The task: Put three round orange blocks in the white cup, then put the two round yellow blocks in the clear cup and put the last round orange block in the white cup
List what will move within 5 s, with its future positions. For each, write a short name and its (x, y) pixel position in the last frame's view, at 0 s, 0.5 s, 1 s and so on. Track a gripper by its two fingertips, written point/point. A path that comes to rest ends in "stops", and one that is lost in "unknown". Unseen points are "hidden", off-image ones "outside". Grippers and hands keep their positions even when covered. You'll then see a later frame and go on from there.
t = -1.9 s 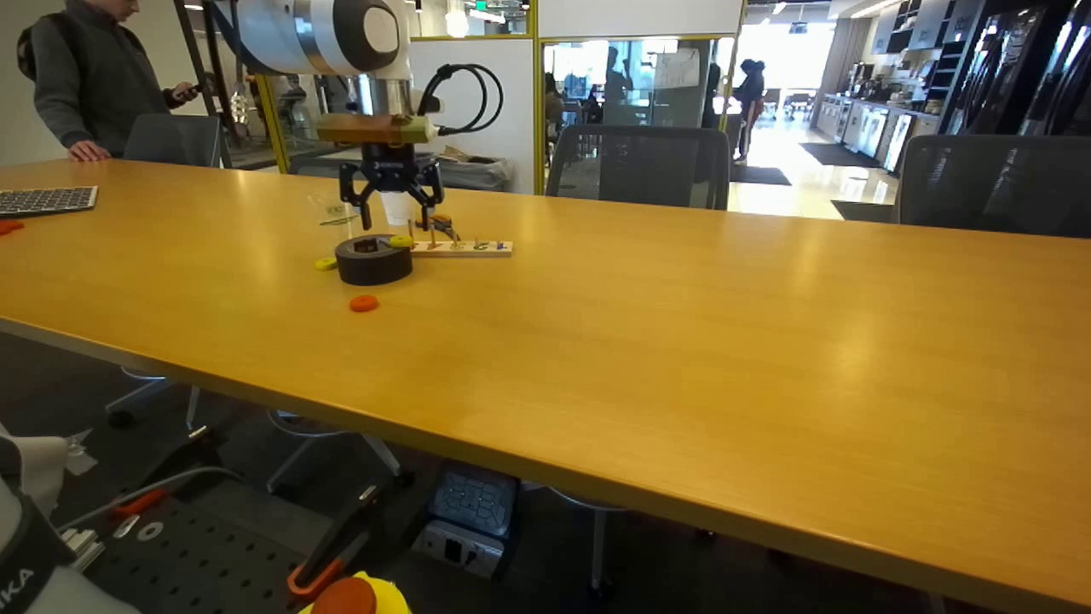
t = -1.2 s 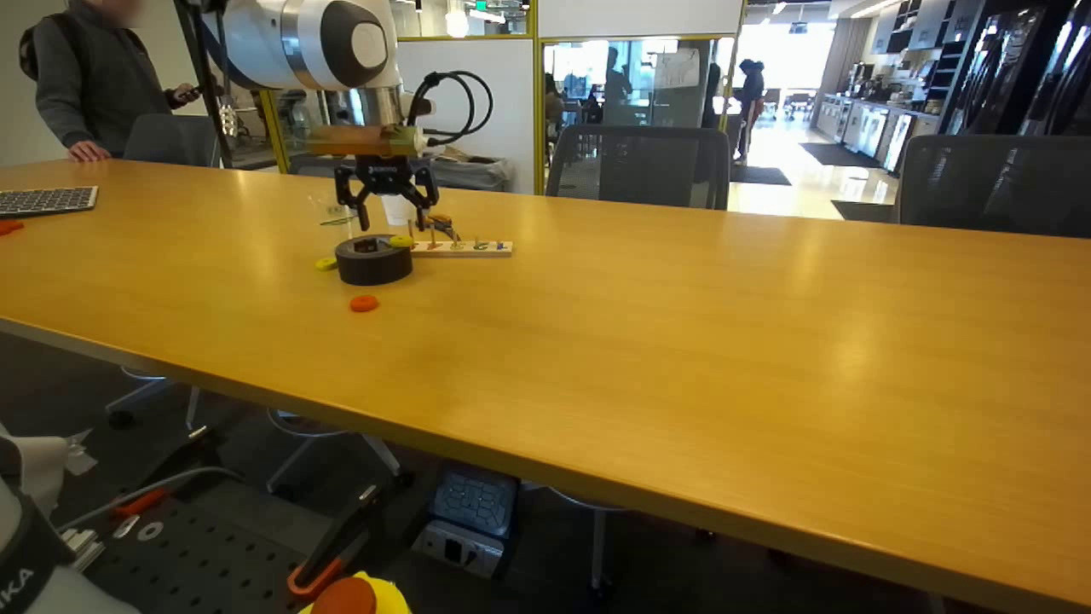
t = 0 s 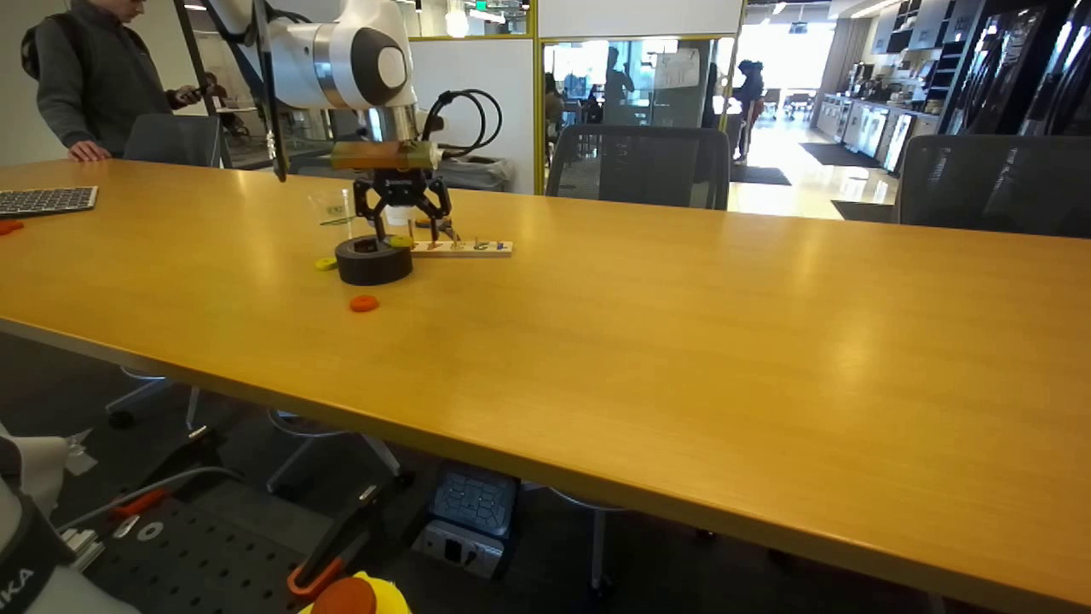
round yellow block: (401, 242) (401, 242) (401, 242) (401, 242) (404, 232) (396, 202) (361, 182) (332, 174) (328, 187) (337, 223) (339, 249)
gripper: (434, 239)/(384, 240) (432, 241)/(381, 242) (430, 247)/(379, 248) (420, 250)/(393, 250) (419, 242)/(397, 243) (411, 210)/(389, 210) (375, 191)/(353, 192) (341, 180)/(318, 181) (342, 185)/(320, 185) (363, 184)/(321, 186) (366, 179)/(316, 181)

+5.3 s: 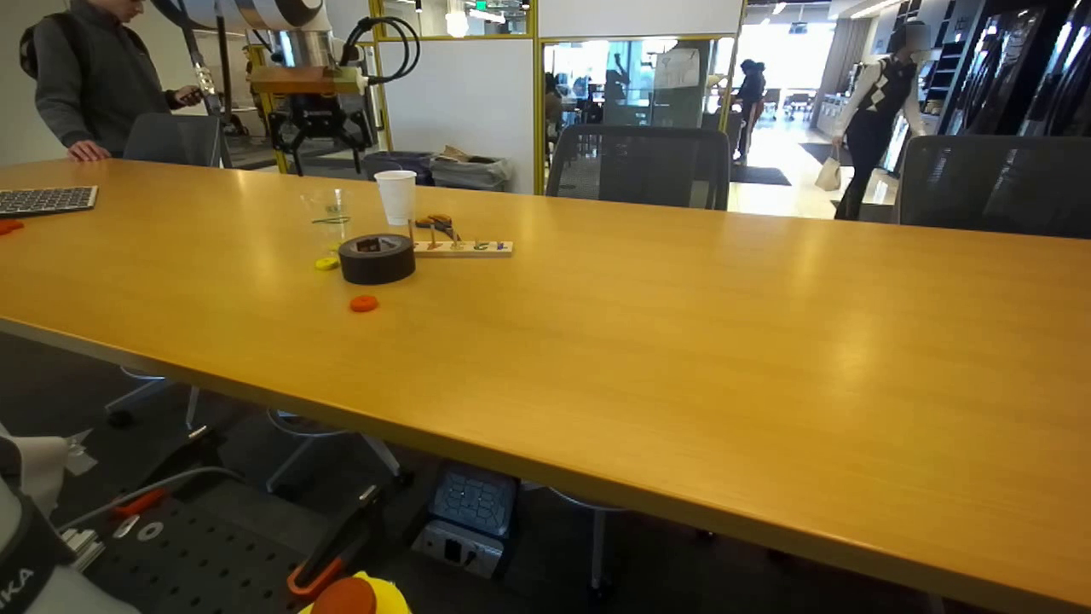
gripper: (358, 172)/(305, 175) (348, 200)/(292, 204) (341, 233)/(284, 236) (338, 251)/(283, 253) (341, 248)/(287, 249) (327, 220)/(274, 220) (317, 229)/(262, 226) (317, 246)/(263, 240) (334, 253)/(284, 247) (355, 252)/(306, 252) (353, 255)/(304, 256)

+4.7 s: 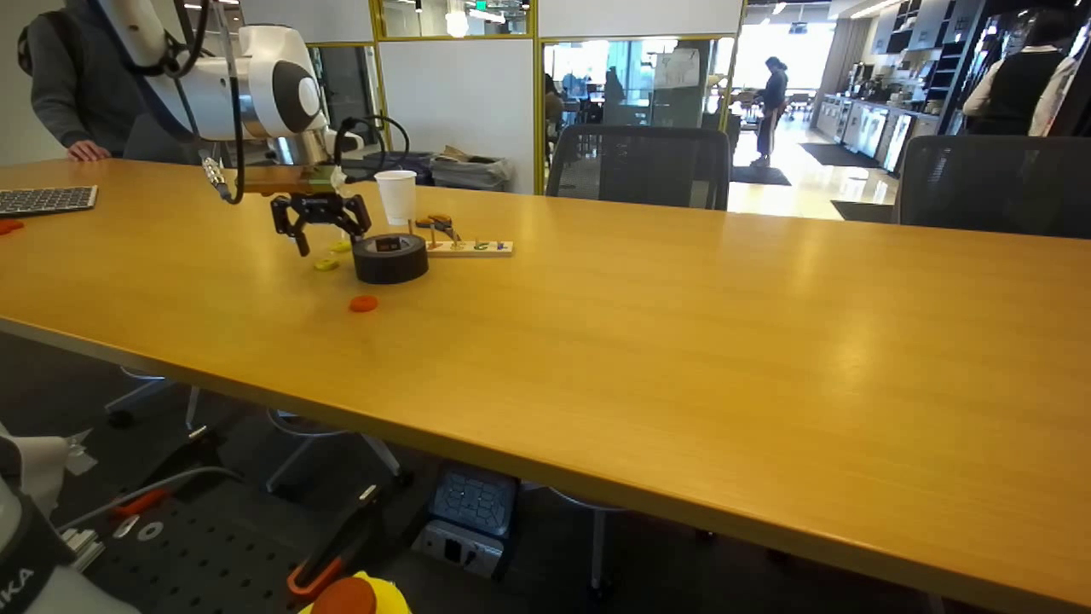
round yellow block: (326, 264) (326, 264) (326, 264) (325, 264) (323, 264) (321, 263) (321, 235) (321, 208) (322, 195) (328, 223) (333, 244)
gripper: (356, 253)/(307, 254) (350, 256)/(302, 257) (343, 266)/(294, 267) (343, 264)/(294, 265) (338, 266)/(300, 267) (334, 264)/(313, 265) (336, 242)/(314, 243) (333, 205)/(311, 206) (337, 187)/(315, 188) (335, 195)/(314, 195) (348, 191)/(310, 192)

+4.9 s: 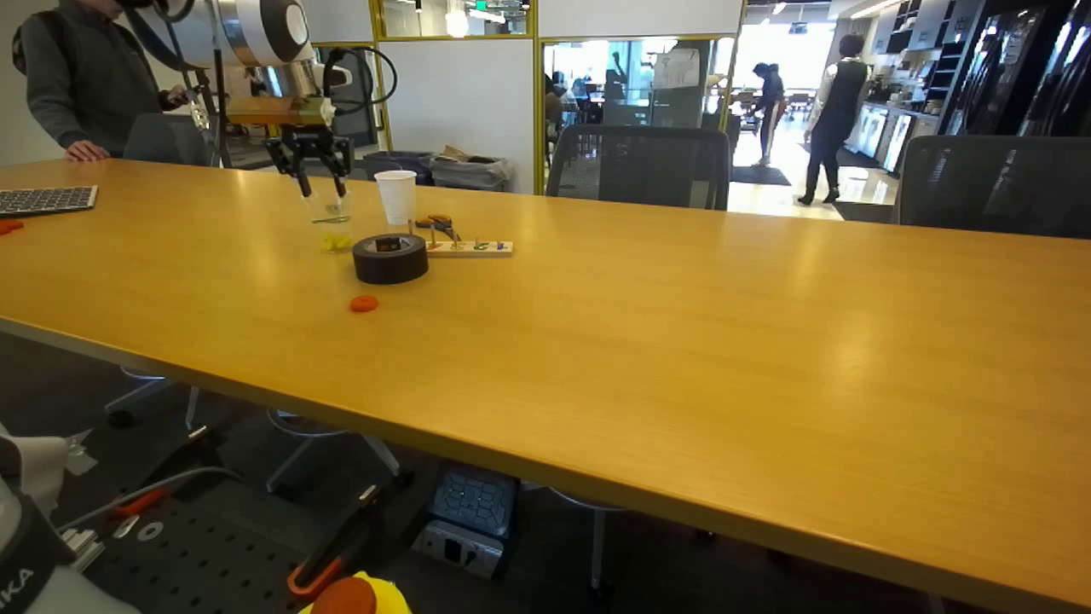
round orange block: (363, 304) (363, 304) (363, 304) (363, 304) (363, 304) (363, 304) (363, 304) (363, 304) (361, 304) (366, 286) (380, 200)
gripper: (341, 194)/(311, 195) (373, 165)/(326, 171) (397, 168)/(349, 177) (397, 229)/(345, 230) (388, 266)/(334, 262) (385, 284)/(332, 278) (386, 300)/(334, 293) (385, 307)/(333, 299) (376, 307)/(347, 303) (380, 291)/(358, 289) (394, 203)/(372, 204)

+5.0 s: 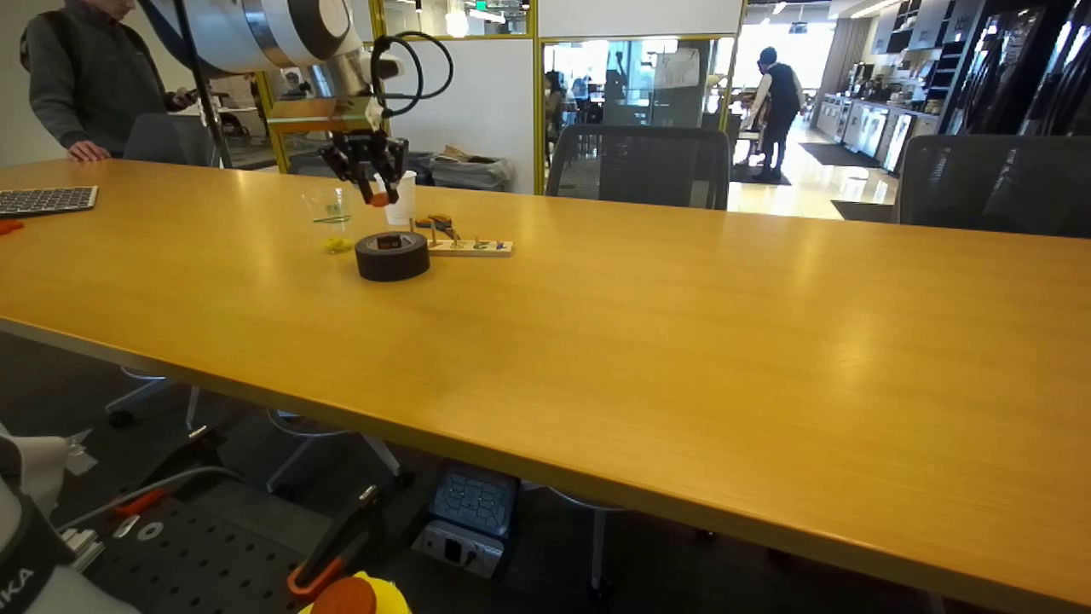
round orange block: (380, 200) (365, 174) (367, 165) (378, 164) (389, 164) hidden hidden hidden hidden hidden hidden
gripper: (394, 203)/(372, 204) (372, 168)/(352, 169) (377, 162)/(358, 162) (391, 163)/(373, 163) (400, 166)/(383, 165) (413, 163)/(378, 164) (428, 137)/(385, 140) (448, 112)/(397, 114) (471, 81)/(407, 86) (449, 89)/(374, 89) (413, 67)/(329, 65)

